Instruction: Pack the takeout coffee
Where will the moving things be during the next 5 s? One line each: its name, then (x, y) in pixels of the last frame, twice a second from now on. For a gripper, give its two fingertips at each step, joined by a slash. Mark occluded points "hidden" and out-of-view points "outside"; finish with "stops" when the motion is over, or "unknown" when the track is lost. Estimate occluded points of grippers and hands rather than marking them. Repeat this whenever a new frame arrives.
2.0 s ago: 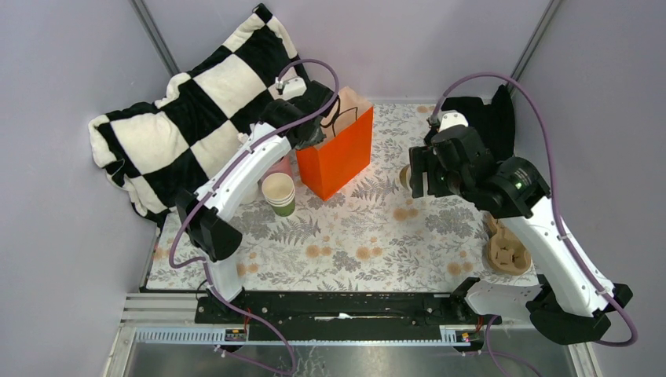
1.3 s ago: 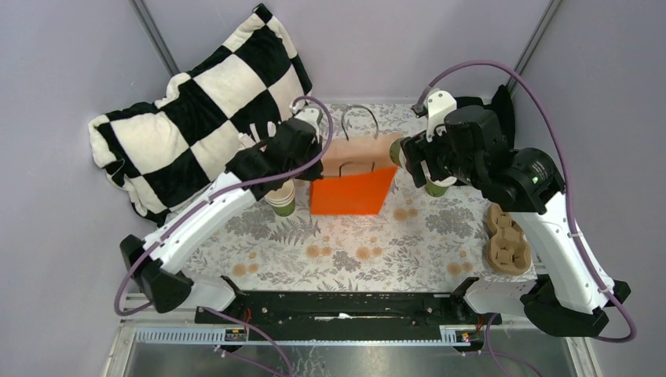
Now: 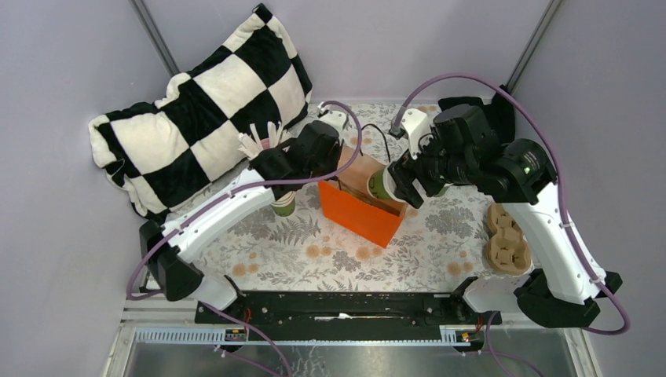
robot's left gripper: (333, 164)/(333, 164) (334, 150)/(334, 150) (323, 168)/(323, 168) (323, 168)/(323, 168) (320, 174)/(320, 174) (321, 186)/(321, 186) (319, 193)/(319, 193) (320, 196)/(320, 196) stops
robot's right gripper: (396, 193)/(416, 168) (381, 195)/(399, 169) (371, 199)/(387, 173) (368, 212)/(379, 185) (375, 216)/(384, 190) (366, 211)/(374, 186) (374, 212)/(382, 186) (375, 211)/(382, 186) (380, 210)/(388, 185) (380, 205)/(389, 180) (377, 201)/(386, 177)

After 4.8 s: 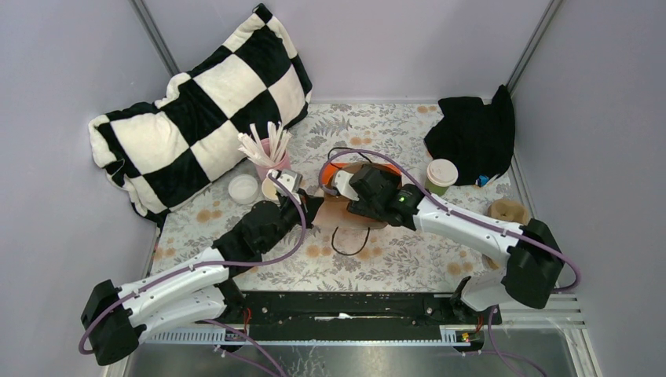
orange paper bag: (358, 196) (356, 193) (355, 191) (350, 187) (349, 185) (356, 187) (362, 190) stops
robot's left gripper: (322, 198)/(322, 198) (323, 197)/(323, 197) (323, 196)/(323, 196) (320, 195)/(320, 195) (320, 191)/(320, 191) (320, 187)/(320, 187) (320, 181)/(320, 181) (318, 186)/(318, 186) stops
robot's right gripper: (377, 202)/(386, 178) (372, 197)/(382, 174) (374, 193)/(379, 169) (368, 189)/(375, 165) (366, 187)/(373, 163) (370, 196)/(380, 168) (369, 211)/(381, 181) (383, 192)/(410, 163) (432, 148)/(464, 150) (432, 165)/(462, 169) (431, 168)/(461, 171)

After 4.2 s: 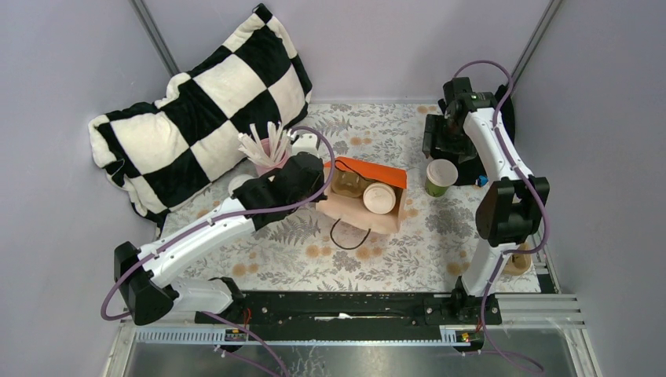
orange paper bag: (363, 195) (364, 194) (364, 194) (364, 194) (365, 193) (365, 193) (362, 192) (360, 183) (356, 180) (348, 183) (345, 182)
green cup with white lid: (379, 198) (379, 197) (379, 196) (379, 195) (379, 194) (379, 194) (375, 194) (371, 189) (364, 183) (357, 182) (355, 181)
brown cardboard cup carrier: (363, 190) (363, 189) (363, 188) (363, 187) (363, 187) (363, 187) (357, 188) (353, 190) (350, 190) (346, 191) (344, 192)
robot's left gripper: (323, 184)/(323, 184) (322, 186)/(322, 186) (323, 187)/(323, 187) (324, 187)/(324, 187) (324, 188)/(324, 188) (324, 188)/(324, 188) (323, 182)/(323, 182) (320, 185)/(320, 185) (320, 184)/(320, 184) (322, 201)/(333, 183) (280, 174)/(305, 158)
robot's right gripper: (429, 156)/(459, 160) (431, 167)/(461, 171) (430, 169)/(459, 172) (431, 169)/(459, 172) (431, 169)/(457, 171) (430, 169)/(458, 171) (432, 169)/(462, 172) (402, 166)/(433, 170) (397, 170)/(425, 186) (371, 162)/(401, 175) (364, 160)/(392, 175)

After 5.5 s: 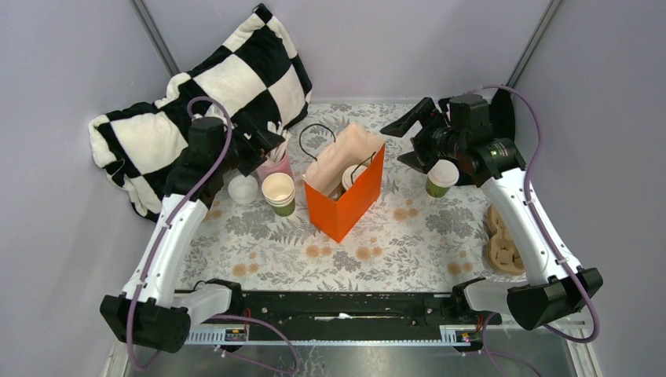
orange paper bag: (344, 182) (344, 182) (353, 188) (371, 194) (371, 194) (371, 194) (371, 194) (371, 194) (372, 188) stops
brown cardboard cup carrier: (344, 192) (344, 192) (354, 198) (371, 203) (371, 203) (371, 203) (371, 203) (371, 203) hidden hidden hidden
robot's left gripper: (268, 156)/(284, 138) (300, 168)/(309, 159) (321, 195)/(330, 187) (339, 210)/(354, 199) (294, 121)/(323, 119) (334, 133)/(353, 140) (347, 132)/(361, 137) (353, 139)/(358, 142) (347, 139)/(347, 139) (344, 145)/(344, 145) (344, 145)/(344, 145)
robot's right gripper: (382, 131)/(397, 156) (373, 144)/(387, 169) (363, 135)/(378, 159) (351, 134)/(372, 150) (412, 127)/(445, 135) (424, 157)/(458, 164) (430, 169)/(465, 175) (436, 168)/(469, 173) (432, 169)/(461, 173) stops

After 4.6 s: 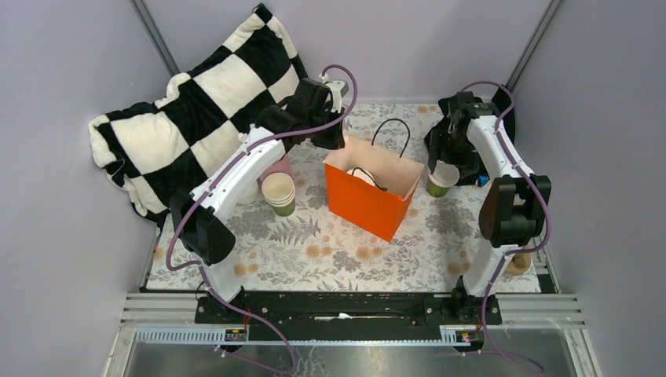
orange paper bag: (373, 187) (373, 187) (373, 187) (374, 188) (374, 188) (374, 188) (373, 192) (370, 189) (366, 194) (362, 200) (359, 206)
green cup with white lid: (441, 178) (441, 178) (441, 178) (441, 178) (441, 180) (441, 180) (444, 174) (430, 125) hidden hidden hidden
robot's left gripper: (344, 145)/(344, 145) (344, 145)/(344, 145) (345, 146)/(345, 146) (345, 147)/(345, 147) (346, 147)/(346, 147) (345, 147)/(345, 147) (342, 153)/(342, 153) (336, 156)/(336, 156) (329, 159)/(329, 159) (327, 173)/(327, 173) (319, 180)/(319, 180)
robot's right gripper: (433, 173)/(460, 177) (431, 172)/(459, 175) (432, 171)/(458, 175) (432, 171)/(459, 175) (431, 170)/(459, 173) (431, 171)/(458, 175) (436, 165)/(463, 169) (434, 124)/(461, 125) (390, 154)/(411, 143) (367, 191)/(389, 172) (360, 228)/(374, 201)

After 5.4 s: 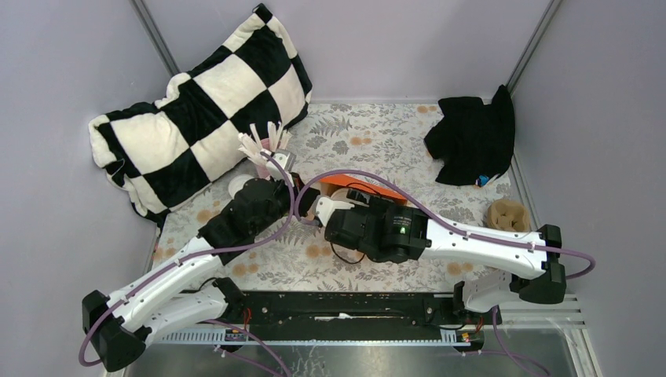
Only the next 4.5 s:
robot's left gripper: (319, 191)/(319, 191) (323, 195)/(323, 195) (326, 203)/(326, 203) (327, 206)/(327, 206) (329, 207)/(329, 207) (323, 197)/(323, 197) stops
robot's right gripper: (366, 226)/(376, 200) (372, 229)/(380, 202) (374, 231)/(382, 204) (383, 224)/(392, 199) (379, 215)/(388, 191) (377, 216)/(383, 191) (376, 218)/(376, 192) (378, 211)/(379, 186) (383, 210)/(386, 186) (383, 207)/(387, 183)

